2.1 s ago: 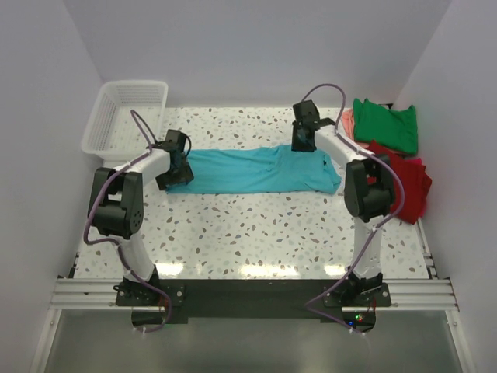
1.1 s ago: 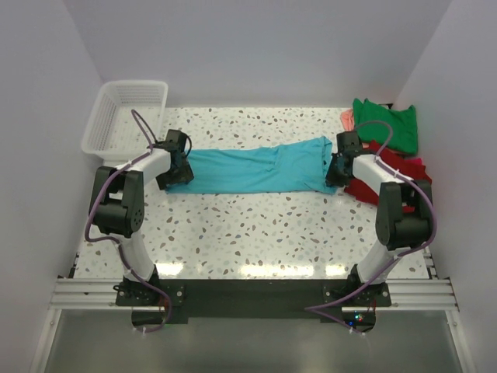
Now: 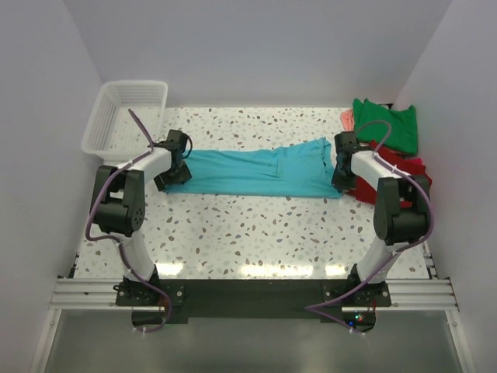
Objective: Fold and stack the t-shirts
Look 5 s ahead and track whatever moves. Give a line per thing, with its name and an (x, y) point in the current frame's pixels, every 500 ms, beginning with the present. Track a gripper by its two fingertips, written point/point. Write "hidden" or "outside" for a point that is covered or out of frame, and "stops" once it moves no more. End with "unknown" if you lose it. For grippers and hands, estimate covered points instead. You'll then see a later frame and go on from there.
turquoise t-shirt: (256, 172) (256, 173) (256, 174) (255, 173) (254, 168) (251, 162) (248, 162) (247, 162) (247, 162) (244, 170) (244, 176)
robot's left gripper: (164, 191)/(180, 184) (160, 189)/(178, 182) (171, 173)/(189, 168) (174, 174)/(192, 170) (172, 175)/(191, 171) (171, 183)/(191, 178) (171, 179)/(191, 174) (178, 173)/(198, 170) (181, 189)/(201, 187) (188, 210)/(210, 212) (200, 233)/(223, 241)
robot's right gripper: (341, 191)/(341, 191) (341, 185)/(346, 187) (322, 170)/(328, 172) (312, 171)/(318, 172) (308, 154)/(314, 155) (297, 135)/(305, 136) (265, 103)/(276, 102) (238, 154)/(248, 152) (246, 149)/(256, 147) (266, 143)/(276, 142) (276, 139)/(287, 139)

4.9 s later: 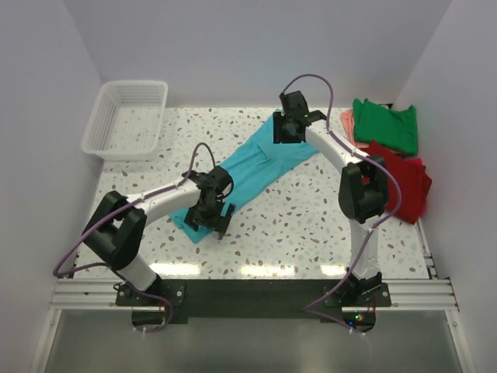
robot's left gripper: (198, 230)/(221, 237) (196, 223)/(220, 229) (189, 213)/(214, 215) (192, 216)/(216, 218) (195, 228)/(219, 234) (209, 238)/(231, 245) (234, 245)/(253, 256) (246, 240)/(263, 253) (238, 190)/(262, 201) (203, 227)/(228, 230) (207, 244)/(230, 245)
robot's right gripper: (276, 141)/(286, 141) (278, 147)/(288, 147) (279, 151)/(288, 151) (278, 149)/(287, 150) (274, 147)/(284, 147) (262, 140)/(274, 140) (250, 133)/(263, 133) (248, 132)/(261, 132) (263, 117)/(276, 117) (293, 187)/(304, 187) (289, 233)/(298, 232)

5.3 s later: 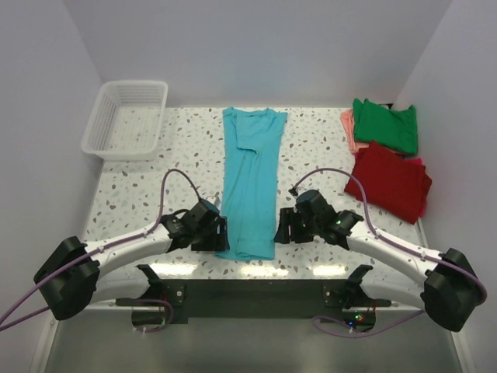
turquoise t-shirt: (251, 183) (251, 183) (251, 183) (251, 183) (252, 185) (253, 187) (253, 185) (253, 178) (254, 169) (254, 164) (254, 158)
robot's left gripper: (211, 248)/(228, 248) (218, 247)/(229, 247) (219, 248)/(226, 248) (222, 251)/(222, 251) (223, 251)/(223, 251) (223, 253)/(223, 253) (222, 248)/(222, 248) (223, 230)/(223, 230) (235, 197)/(235, 197) (229, 168)/(229, 168) (230, 155)/(230, 155)
robot's right gripper: (274, 240)/(287, 239) (266, 254)/(278, 253) (265, 253)/(270, 253) (271, 255)/(271, 255) (277, 256)/(277, 256) (278, 259)/(278, 259) (276, 251)/(276, 251) (277, 231)/(277, 231) (280, 208)/(280, 208) (279, 173)/(279, 173) (276, 157)/(276, 157)

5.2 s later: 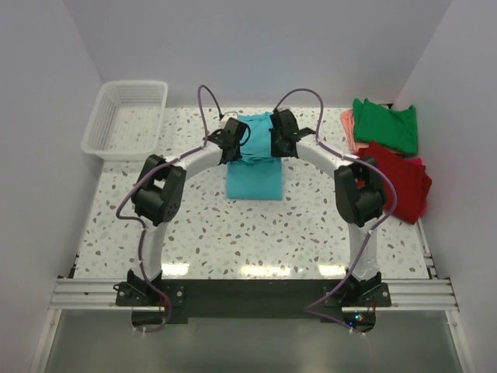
robot's left gripper: (231, 155)/(231, 155) (219, 148)/(230, 147) (227, 152)/(233, 151) (233, 163)/(237, 163) (236, 160)/(241, 160) (231, 149)/(235, 149) (229, 147)/(234, 147) (227, 176)/(237, 176) (227, 193)/(235, 192) (229, 189)/(237, 188) (232, 186)/(238, 185)
robot's right gripper: (276, 153)/(277, 153) (272, 144)/(282, 144) (271, 160)/(280, 159) (262, 166)/(270, 165) (260, 169)/(267, 168) (260, 153)/(267, 152) (264, 129)/(271, 128) (280, 151)/(291, 151) (276, 179)/(287, 178) (276, 184)/(286, 184) (278, 187)/(286, 187)

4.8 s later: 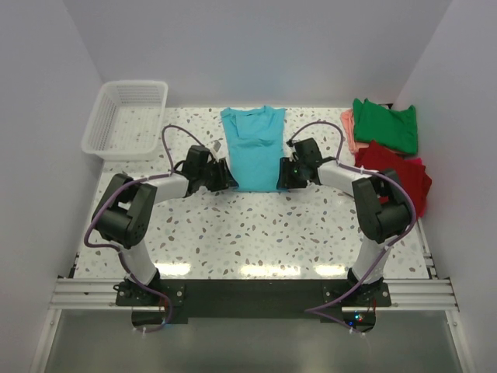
turquoise t-shirt: (256, 148) (256, 148) (257, 153) (260, 166) (261, 176) (259, 175) (261, 167) (261, 161) stops
robot's left gripper: (231, 186)/(237, 185) (234, 189)/(238, 188) (237, 190)/(237, 190) (238, 201)/(238, 201) (223, 212)/(223, 212) (224, 203)/(224, 203) (231, 168)/(231, 168) (231, 141)/(231, 141) (233, 135)/(233, 135) (220, 133)/(235, 132) (218, 133)/(234, 132)
robot's right gripper: (278, 187)/(287, 187) (280, 187)/(283, 187) (281, 190)/(281, 190) (280, 211)/(280, 211) (281, 216)/(281, 216) (284, 206)/(284, 206) (289, 177)/(289, 177) (287, 148)/(287, 148) (281, 138)/(281, 138) (284, 136)/(291, 136) (282, 140)/(291, 141)

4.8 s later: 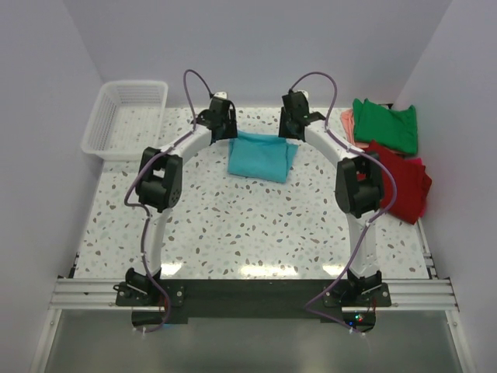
turquoise t-shirt: (262, 157) (261, 158) (260, 158) (256, 163) (254, 171) (252, 180) stops
robot's left gripper: (217, 134)/(232, 133) (230, 132)/(246, 132) (244, 155)/(255, 156) (235, 170)/(245, 171) (228, 187)/(237, 188) (226, 158)/(237, 159) (222, 160)/(233, 161) (225, 160)/(235, 160) (219, 153)/(230, 153) (210, 149)/(222, 148) (201, 154)/(214, 153)
robot's right gripper: (284, 134)/(293, 134) (279, 149)/(287, 149) (268, 159)/(276, 158) (271, 176)/(278, 176) (273, 190)/(278, 190) (270, 171)/(276, 171) (265, 165)/(271, 165) (273, 160)/(278, 160) (278, 161)/(288, 162) (279, 167)/(300, 168) (271, 174)/(289, 177)

